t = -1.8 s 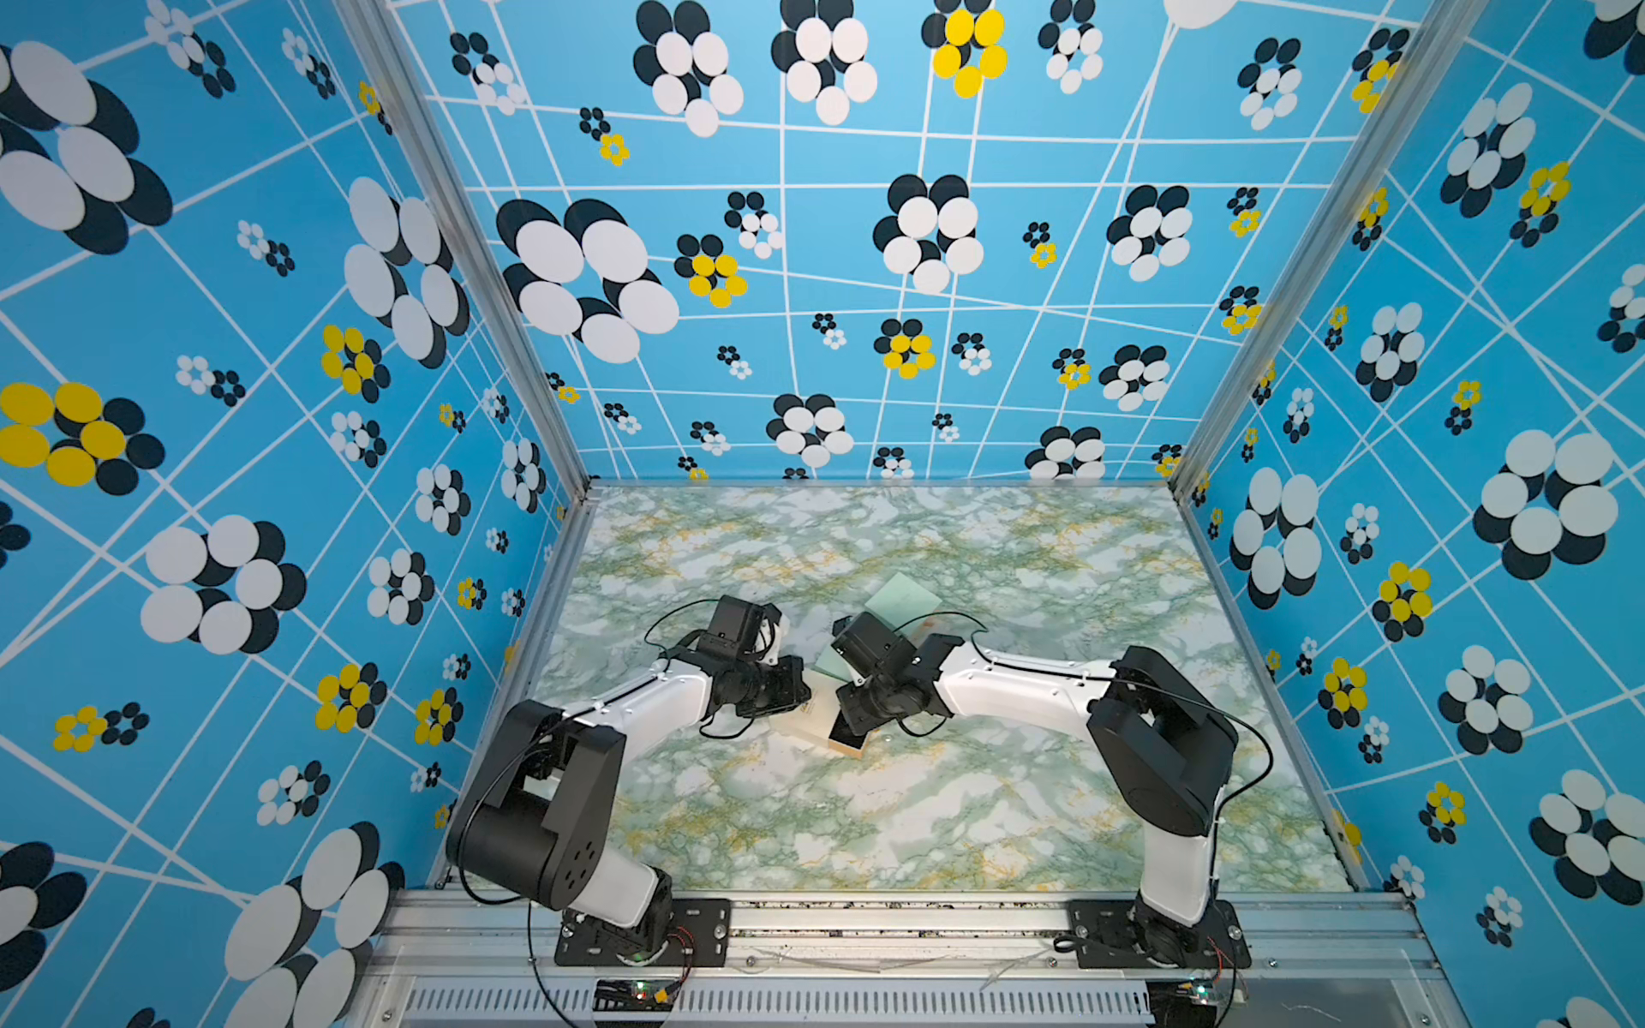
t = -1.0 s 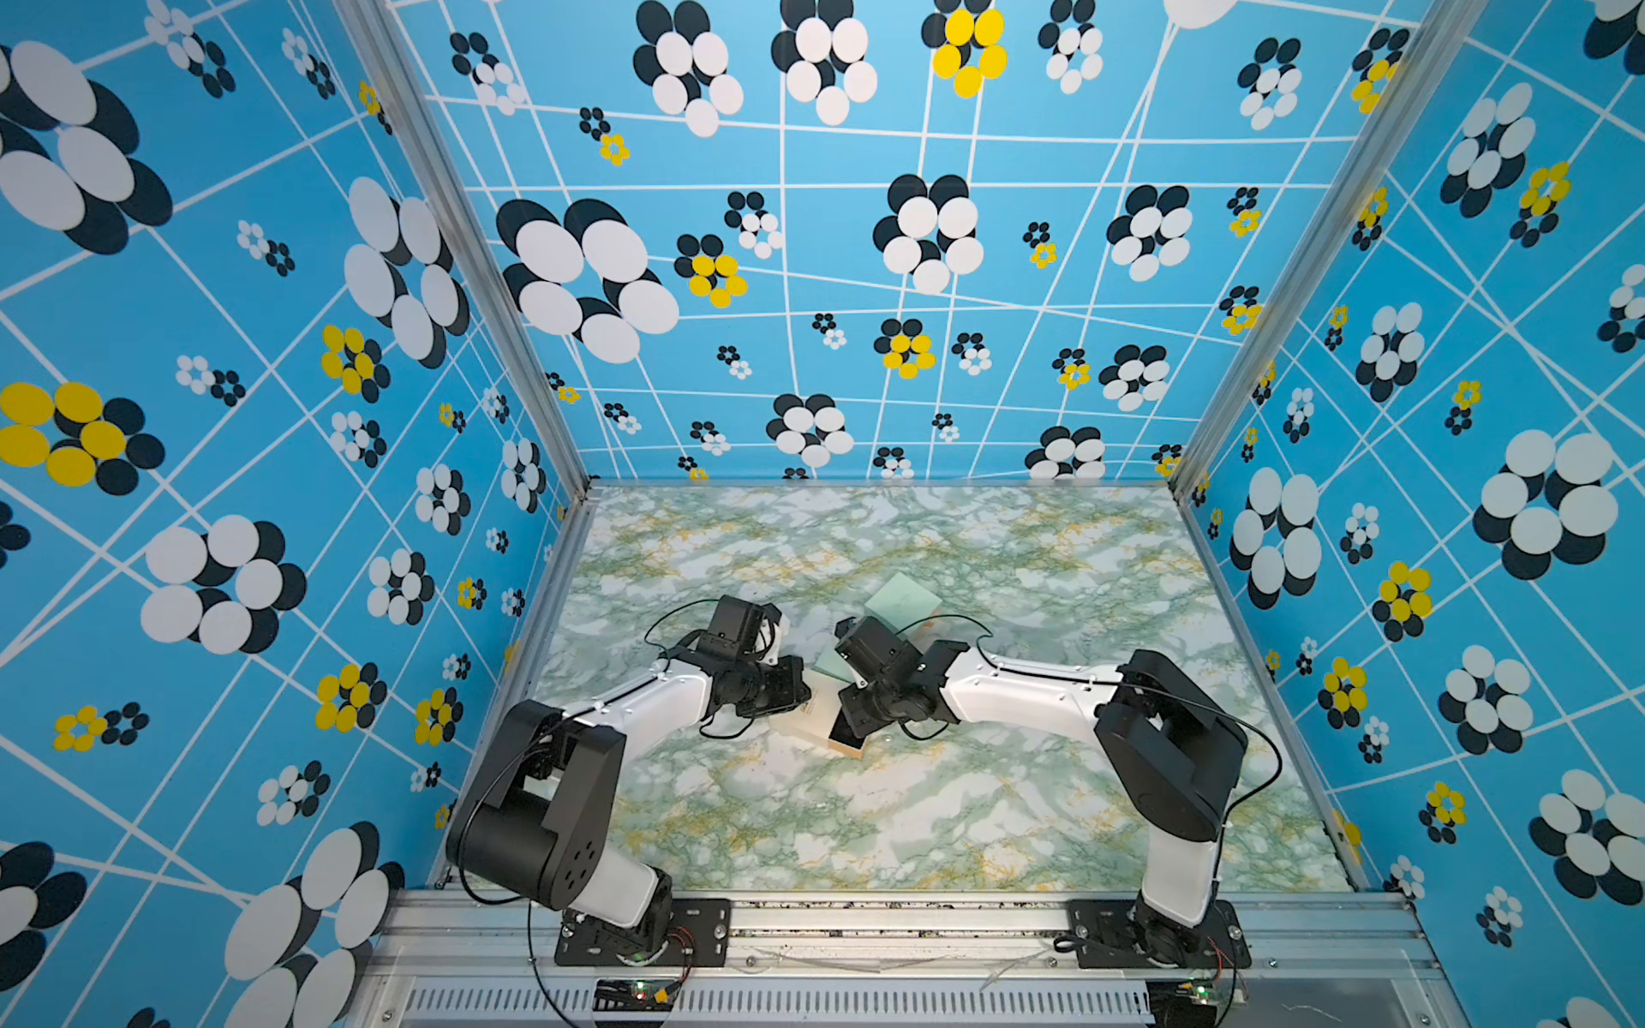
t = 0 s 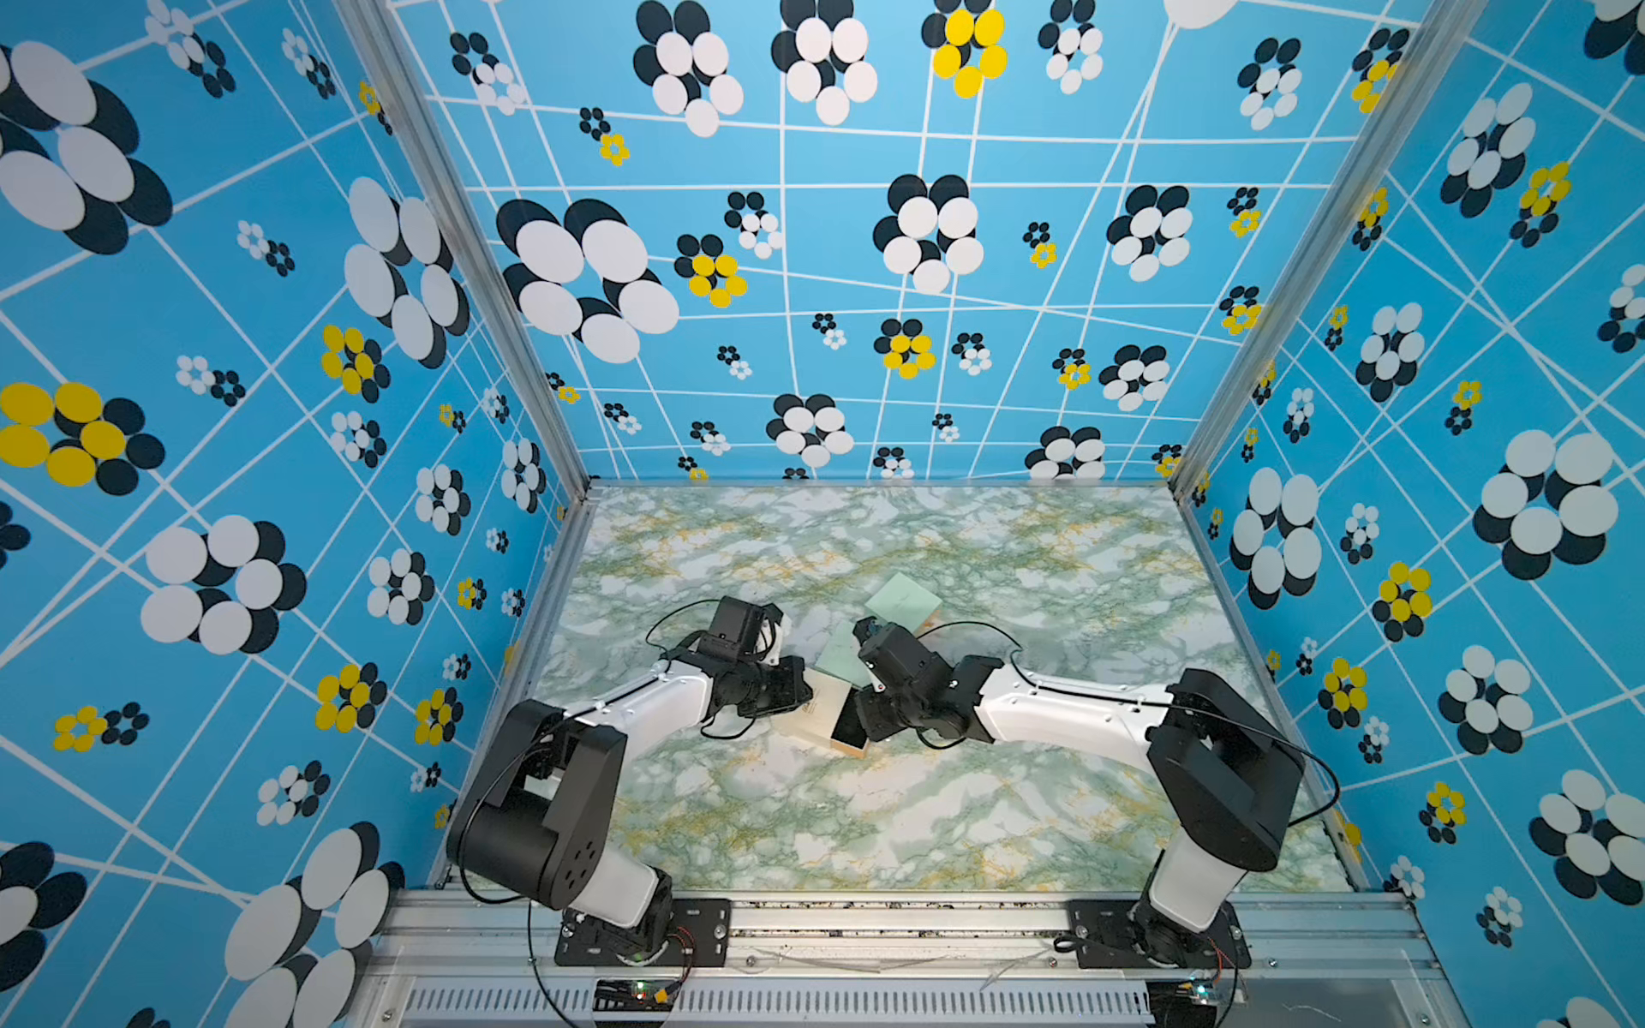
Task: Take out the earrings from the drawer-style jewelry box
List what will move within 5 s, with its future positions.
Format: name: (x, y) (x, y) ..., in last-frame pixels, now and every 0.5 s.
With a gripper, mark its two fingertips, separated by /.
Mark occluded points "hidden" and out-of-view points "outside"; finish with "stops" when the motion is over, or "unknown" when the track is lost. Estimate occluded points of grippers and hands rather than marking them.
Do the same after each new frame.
small stud earring: (864, 725) (900, 743) (910, 753) stops
robot's left gripper: (811, 697)/(811, 697) (811, 697)/(811, 696) (811, 697)/(811, 697) (811, 697)/(811, 697) (811, 696)/(811, 696) (811, 696)/(811, 696) (784, 681)/(784, 681) (778, 698)/(778, 698) (782, 702)/(782, 701) stops
robot's right gripper: (863, 708)/(869, 705) (897, 714)/(903, 712) (906, 727)/(912, 726) (902, 730)/(908, 728) (900, 731)/(911, 728) (899, 731)/(912, 728) (895, 726)/(909, 722) (889, 721)/(902, 717) (879, 717)/(892, 713) (862, 725)/(874, 719) (846, 734)/(858, 727)

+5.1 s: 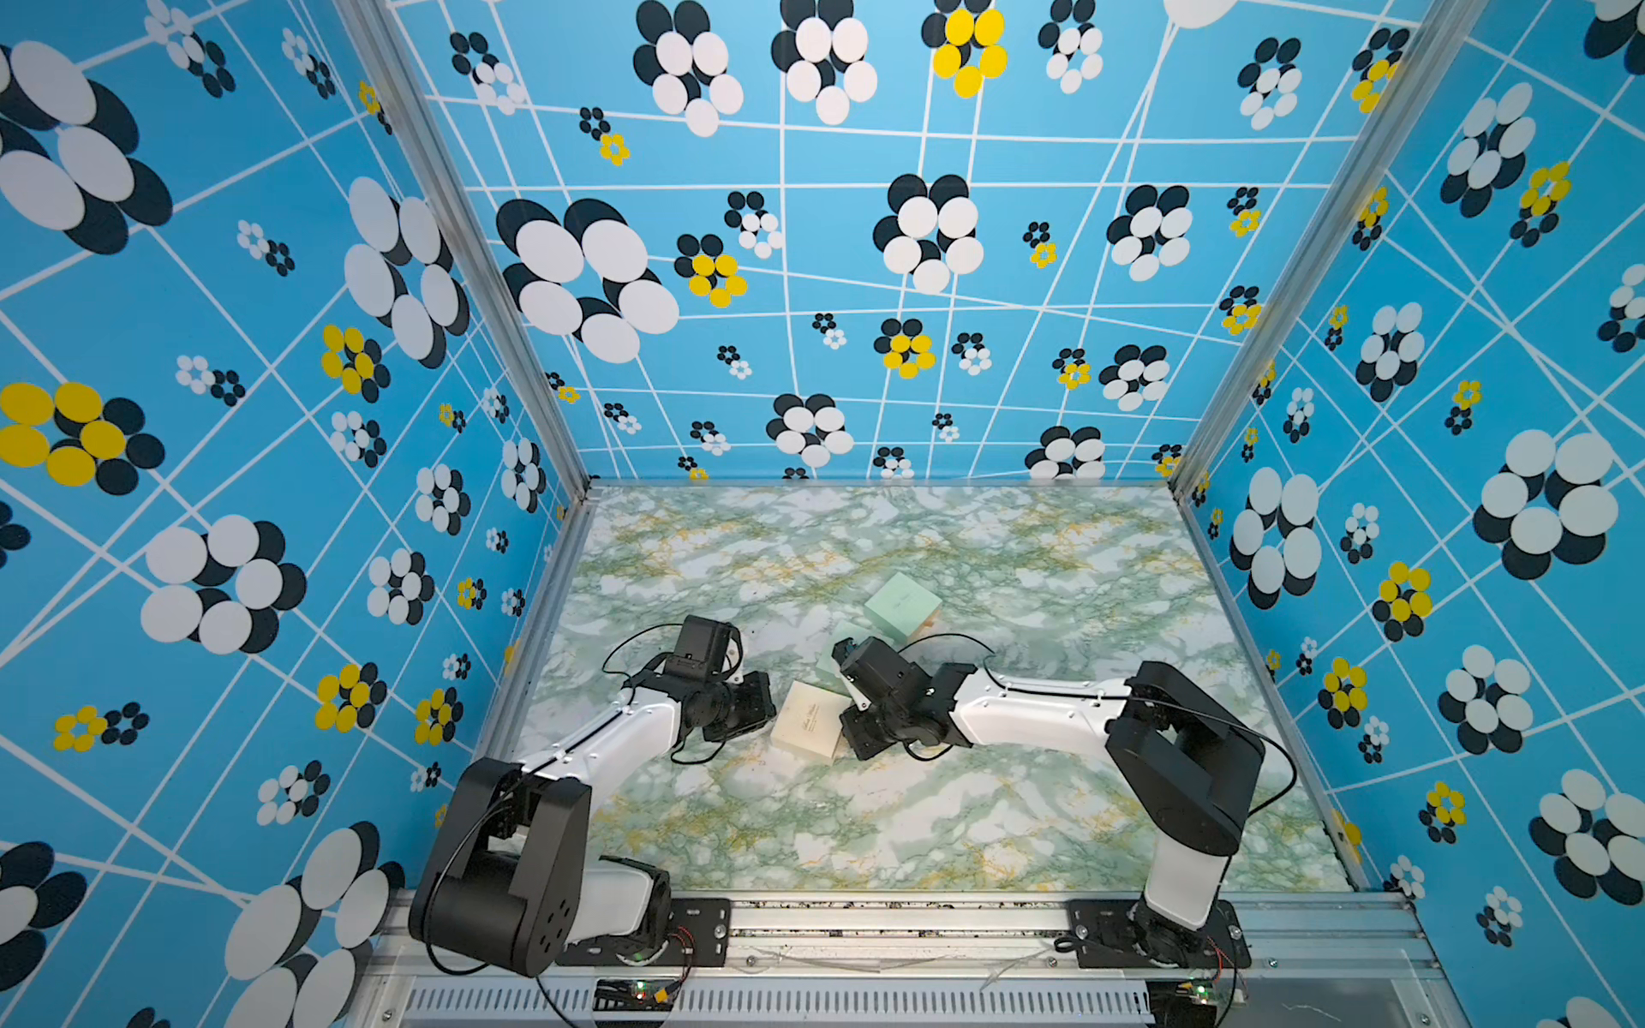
robot's left gripper: (774, 712)/(775, 712) (765, 659)/(766, 659) (839, 611)/(840, 611) (865, 630)/(866, 630) (860, 646)/(861, 646) stops
robot's right gripper: (846, 734)/(858, 727) (872, 689)/(887, 682) (905, 651)/(919, 650) (900, 664)/(913, 665) (897, 667)/(909, 669) (895, 665)/(906, 668) (894, 669)/(903, 672) stops

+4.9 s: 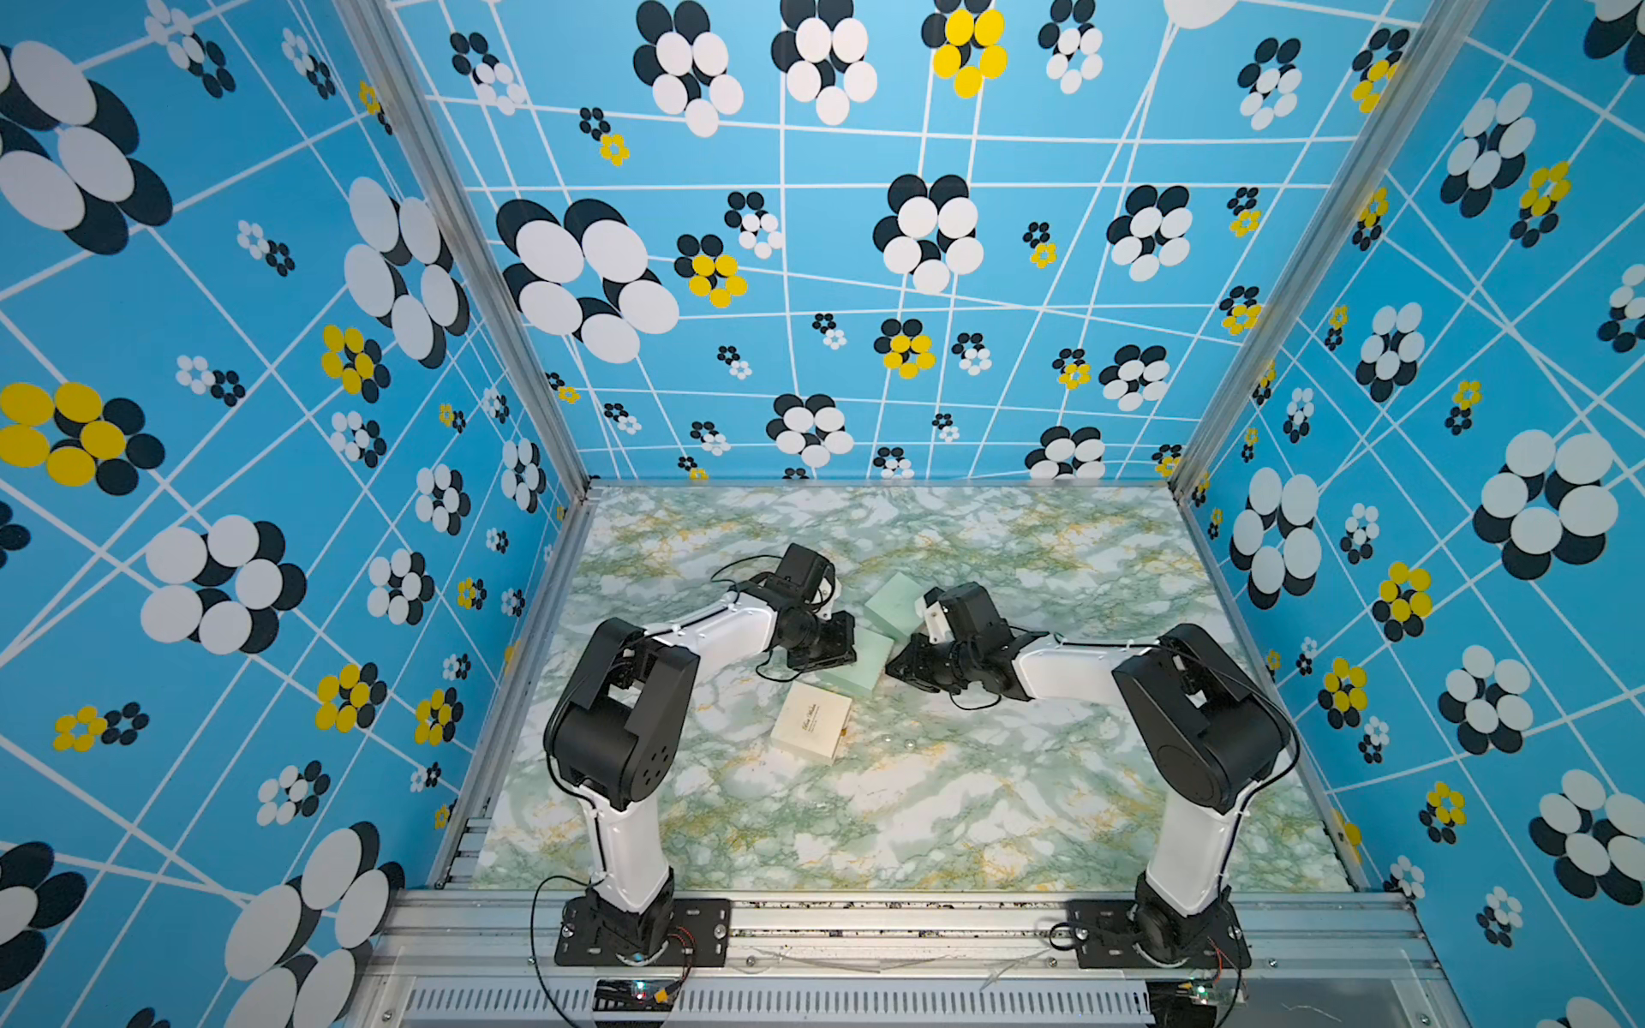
robot's right gripper: (887, 670)/(891, 672) (889, 672)/(889, 672) (893, 672)/(894, 672) (911, 681)/(911, 681) (920, 685)/(921, 685) (919, 680)/(927, 681) (913, 648)/(922, 646) (895, 677)/(905, 672) stops

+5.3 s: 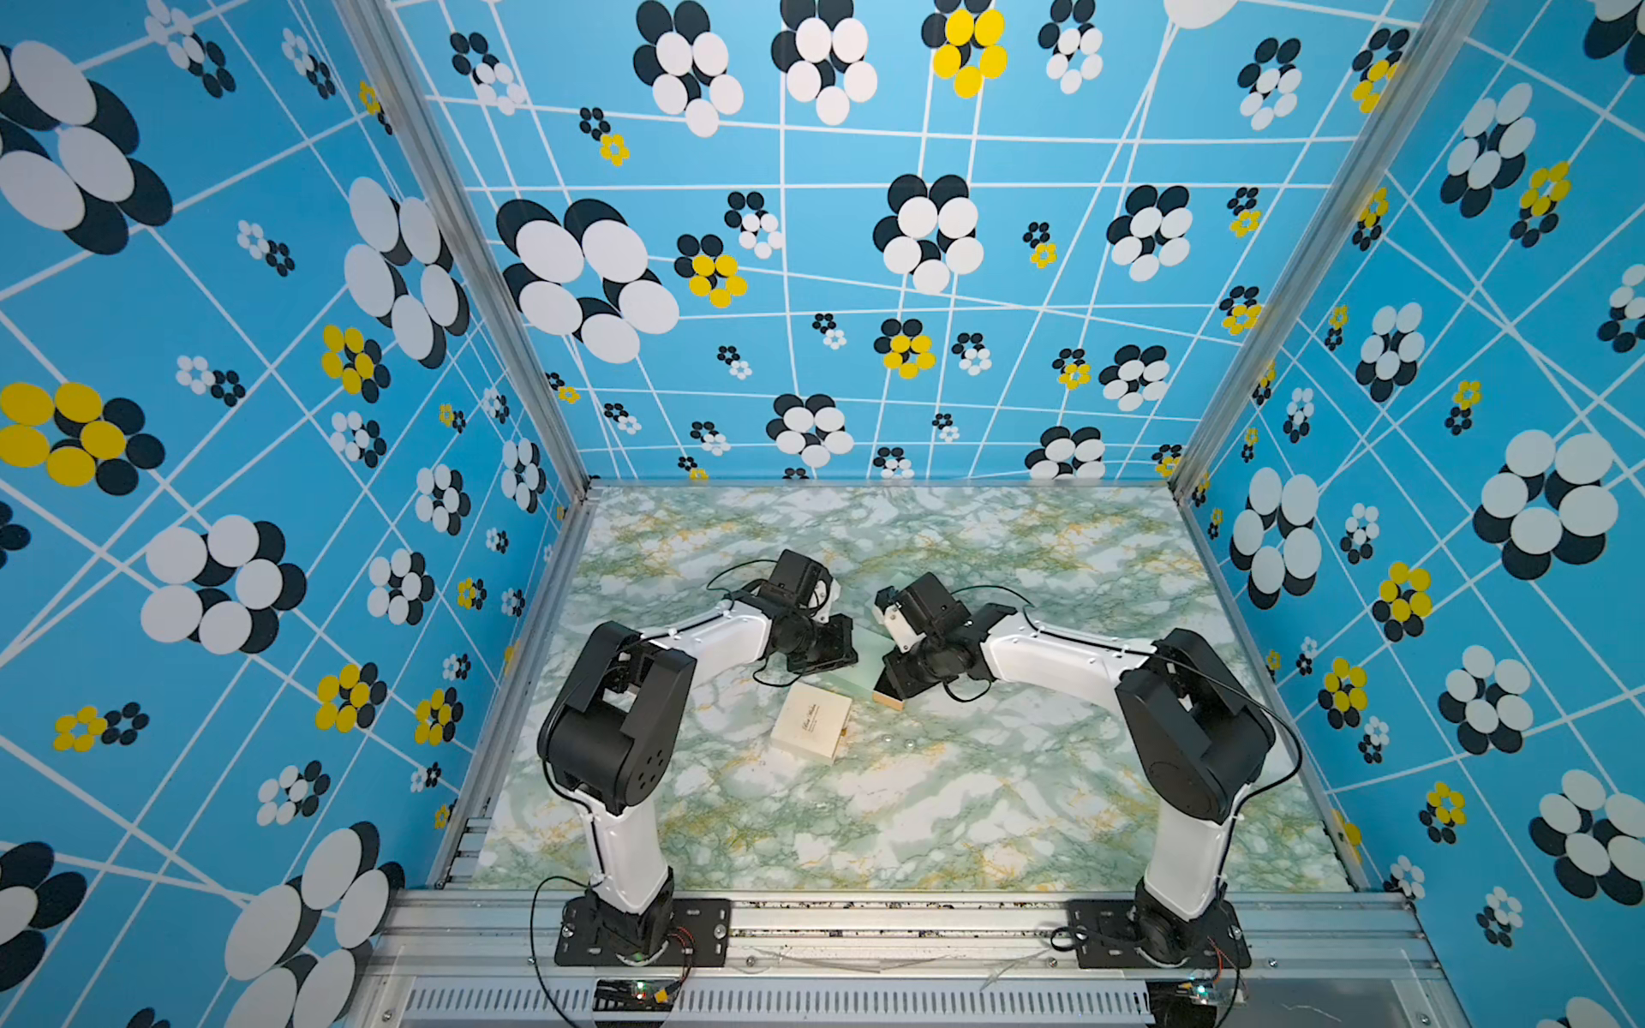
small stud earring: (892, 678) (892, 678) (892, 678) (892, 678) (892, 678) (892, 679) (894, 681) (908, 689) (924, 705) stops
robot's right gripper: (889, 679)/(898, 675) (887, 679)/(897, 674) (889, 677)/(896, 674) (890, 675)/(893, 674) (891, 672)/(893, 671) (892, 671)/(894, 670) (896, 673)/(898, 672) (903, 666)/(906, 665) (921, 691)/(923, 690) (927, 699)/(931, 698) (922, 701)/(934, 699)

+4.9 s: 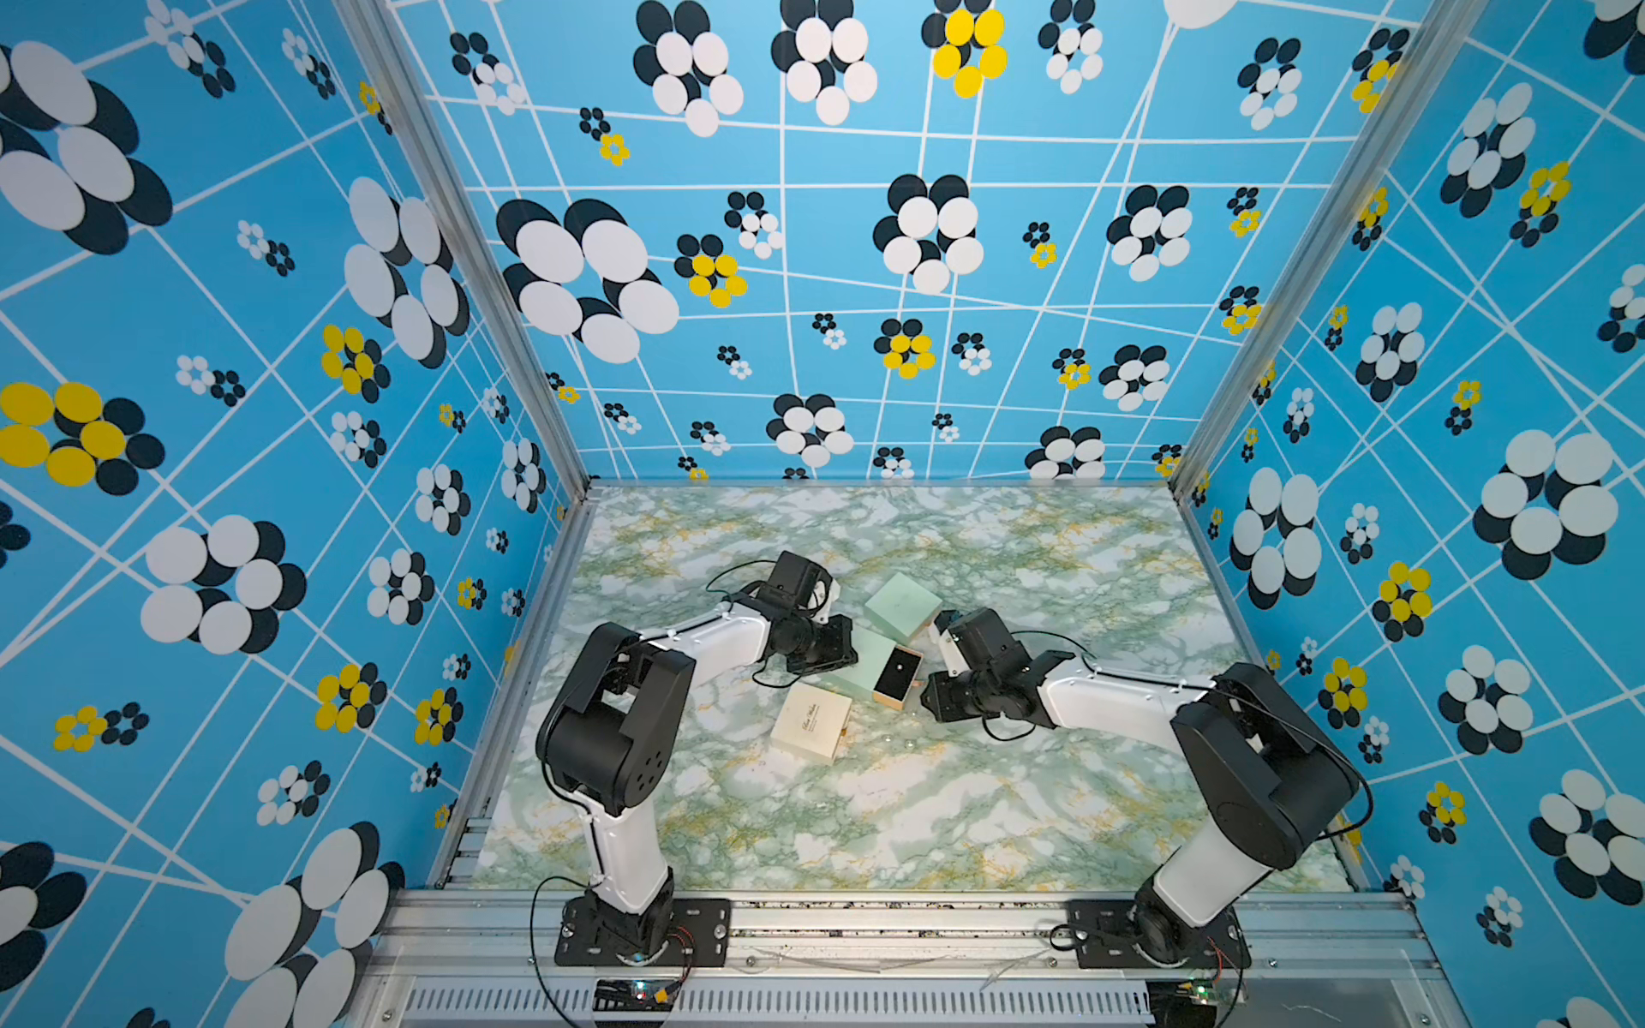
robot's right gripper: (922, 701)/(934, 699) (922, 691)/(934, 688) (907, 657)/(918, 653) (899, 665)/(910, 661) (895, 664)/(906, 660) (893, 669)/(903, 665) (896, 668)/(902, 666) (897, 668)/(900, 667) (898, 666)/(900, 665) (899, 660)/(902, 659) (913, 667)/(915, 666)

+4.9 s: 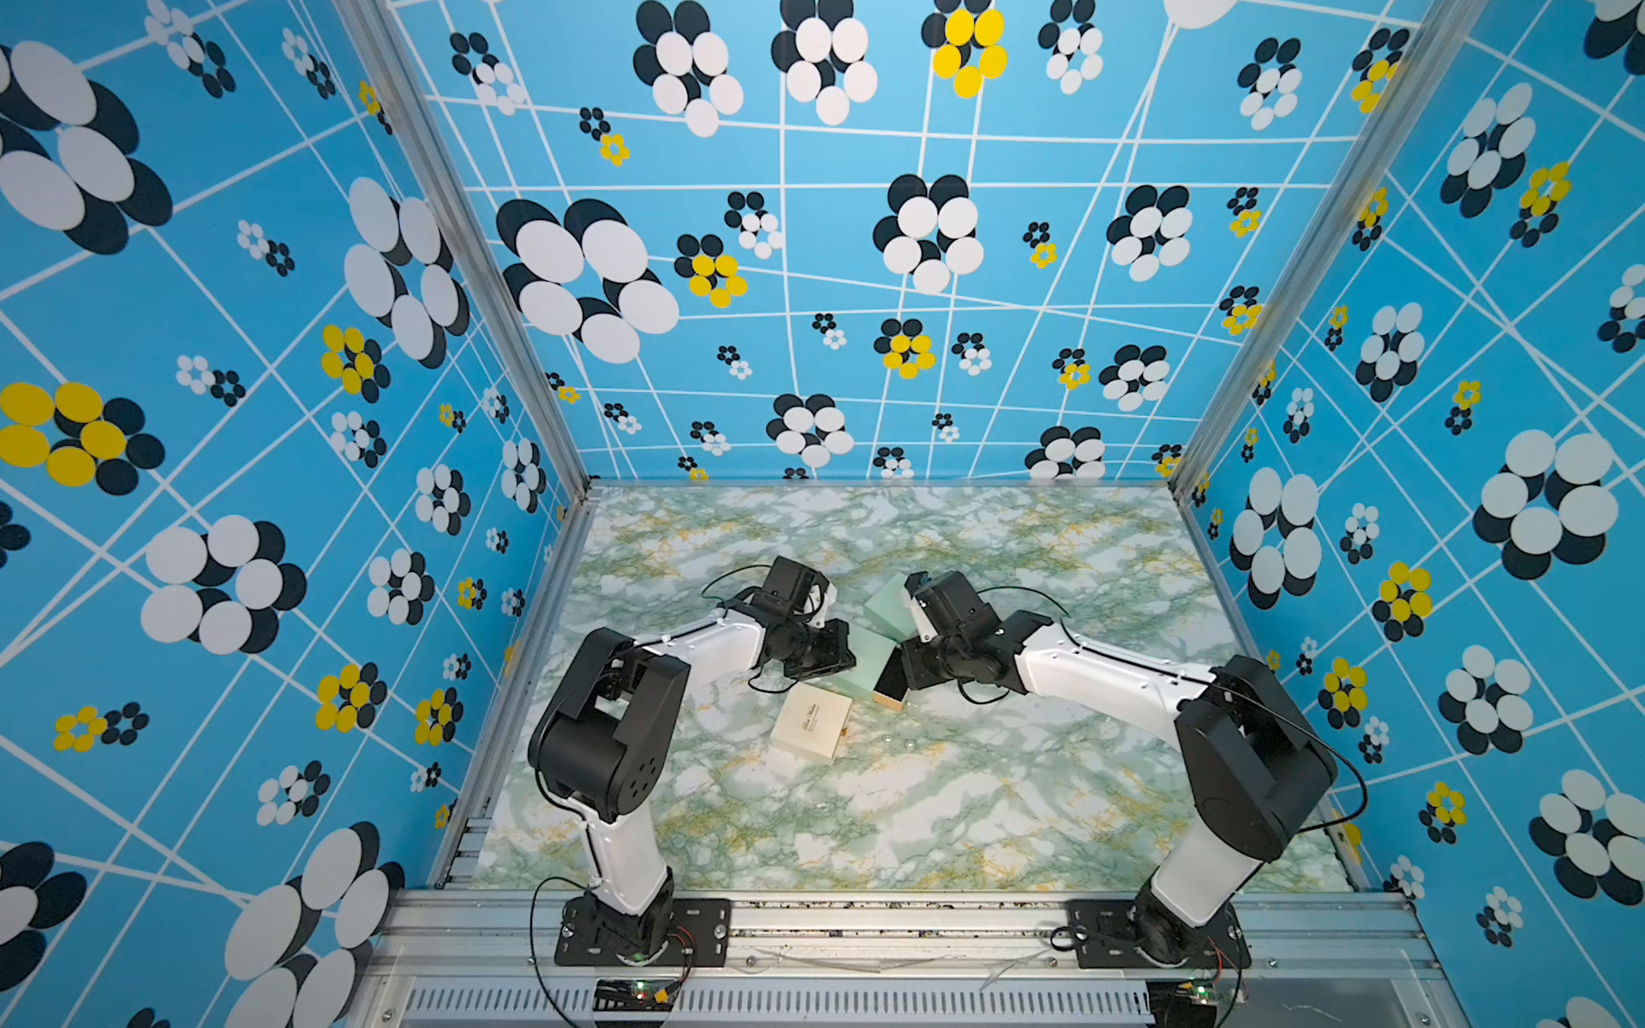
small stud earring: (907, 681) (930, 708) stops
robot's left gripper: (853, 663)/(854, 663) (853, 663)/(853, 663) (853, 663)/(853, 663) (852, 664)/(852, 664) (852, 664)/(852, 663) (840, 640)/(840, 640) stops
robot's right gripper: (908, 662)/(910, 662) (929, 693)/(932, 692) (931, 696)/(933, 695) (927, 701)/(933, 701) (926, 700)/(935, 701) (933, 691)/(941, 691) (927, 678)/(934, 678) stops

